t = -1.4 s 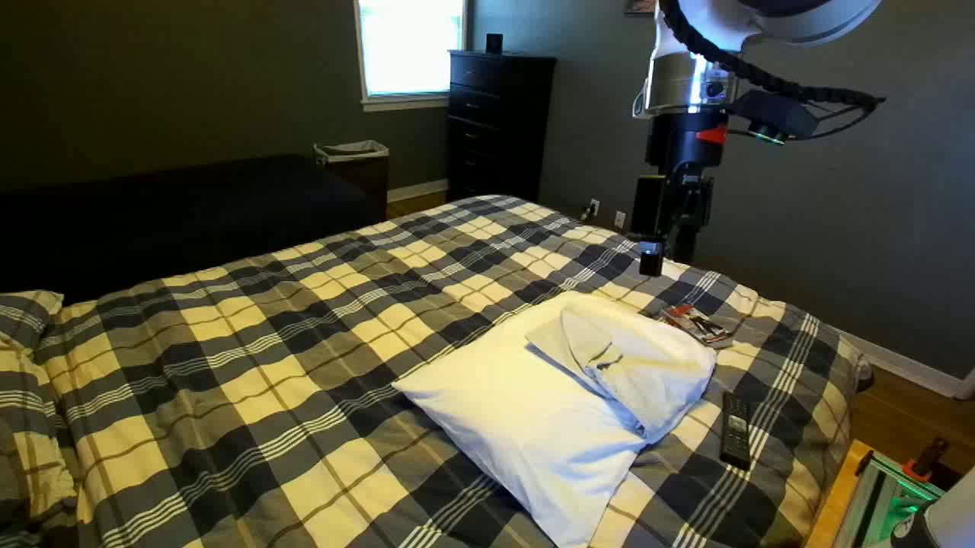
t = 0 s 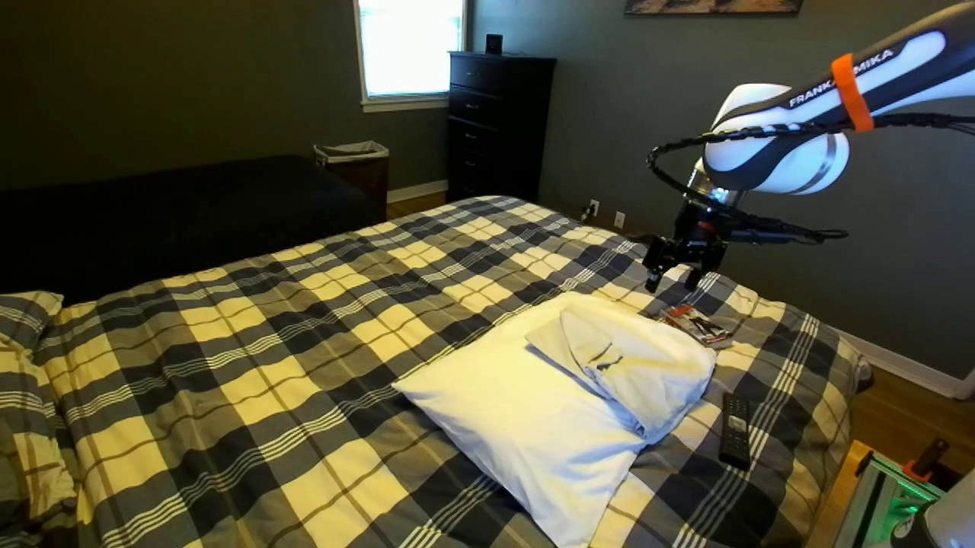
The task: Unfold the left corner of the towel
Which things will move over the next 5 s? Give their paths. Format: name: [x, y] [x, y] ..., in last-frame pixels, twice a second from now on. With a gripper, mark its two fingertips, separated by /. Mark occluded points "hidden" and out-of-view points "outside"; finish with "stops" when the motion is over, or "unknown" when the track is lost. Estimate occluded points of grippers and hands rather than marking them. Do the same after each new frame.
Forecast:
gripper: [688, 289]/[652, 291] [682, 304]/[647, 306] [670, 309]/[638, 310] [647, 323]/[618, 320] [637, 337]/[609, 333] [620, 342]/[594, 337] [607, 343]/[590, 337] [595, 339]/[592, 337] [581, 334]/[580, 334] [563, 324]/[562, 324] [554, 323]/[553, 322]

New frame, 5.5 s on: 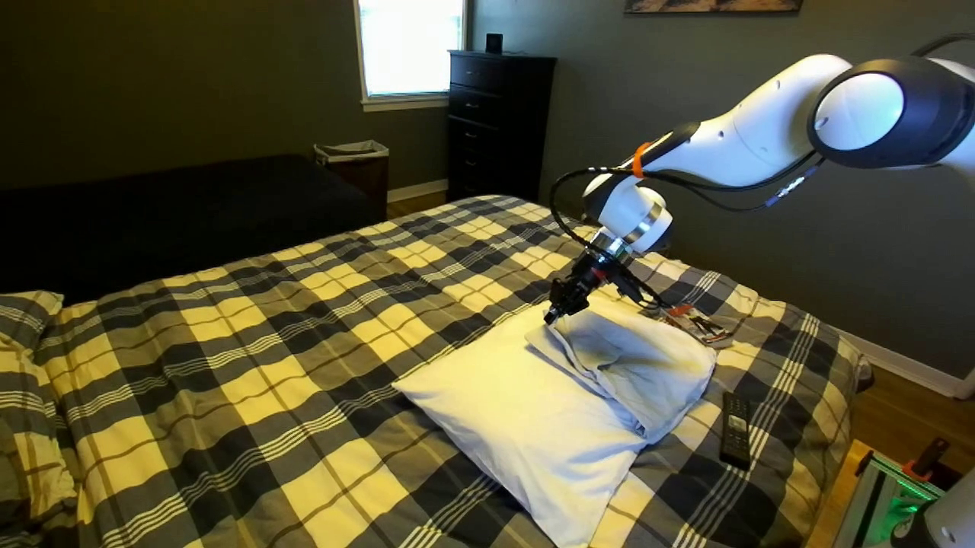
gripper: [550, 325]/[549, 324] [551, 326]/[541, 320] [559, 325]/[539, 310] [595, 329]/[571, 314] [627, 343]/[600, 330] [633, 352]/[605, 340] [635, 354]/[607, 344] [631, 354]/[605, 345] [619, 355]/[607, 351] [605, 347]/[604, 347] [586, 331]/[585, 331]

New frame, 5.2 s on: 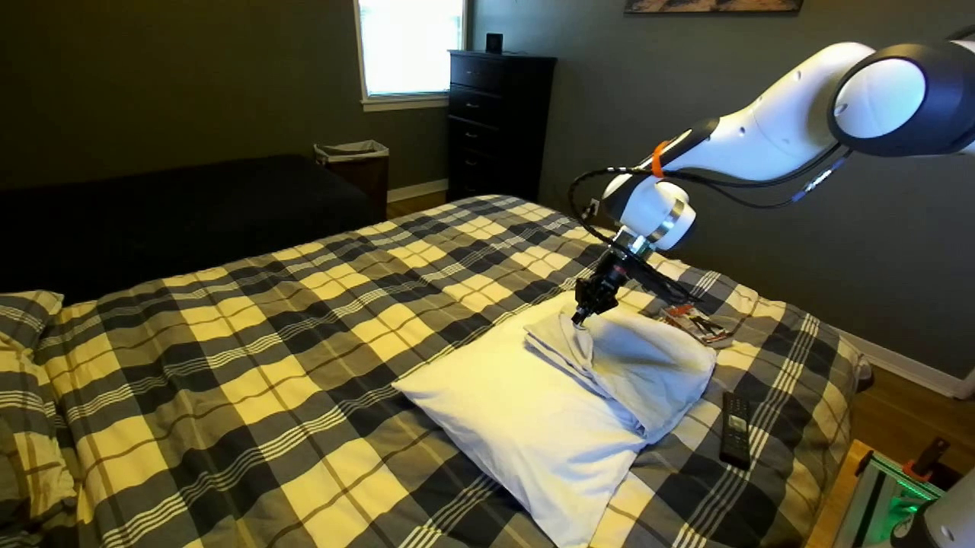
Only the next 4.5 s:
gripper: [578, 325]/[577, 324] [561, 318]/[560, 317] [552, 319]/[552, 319] [546, 322]/[546, 322] [542, 323]/[542, 322] [543, 325]/[533, 321] [556, 309]/[536, 303] [592, 283]/[571, 290] [615, 275]/[593, 288] [641, 256]/[618, 269]

